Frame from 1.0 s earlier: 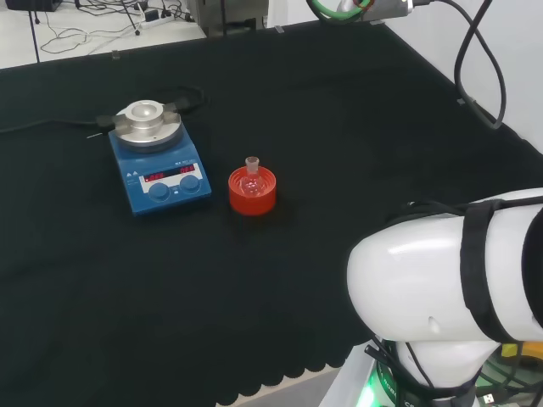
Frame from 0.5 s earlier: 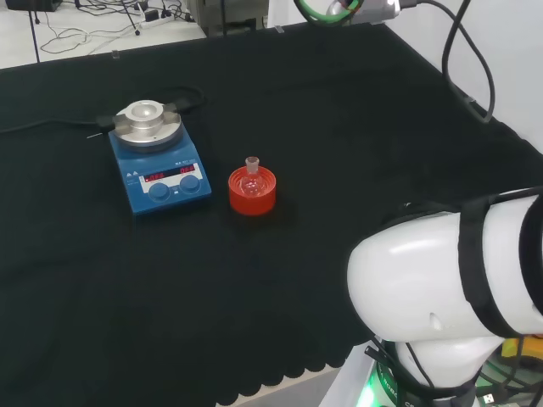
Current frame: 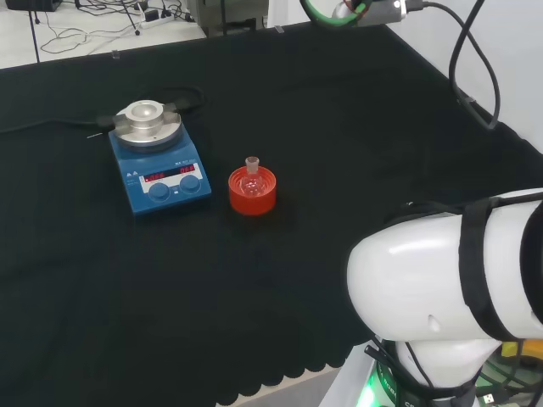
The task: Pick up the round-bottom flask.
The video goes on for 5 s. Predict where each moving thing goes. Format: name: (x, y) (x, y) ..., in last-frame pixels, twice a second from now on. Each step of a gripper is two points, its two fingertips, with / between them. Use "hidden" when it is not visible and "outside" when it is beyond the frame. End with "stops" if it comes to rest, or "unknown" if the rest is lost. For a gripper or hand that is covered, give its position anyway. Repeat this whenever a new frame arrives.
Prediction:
robot gripper: outside (276, 19)/(287, 2) (277, 72)/(289, 44) (274, 124)/(283, 94) (266, 157)/(271, 129) (254, 168)/(260, 139) (247, 169)/(253, 143) (244, 169)/(251, 145) stops

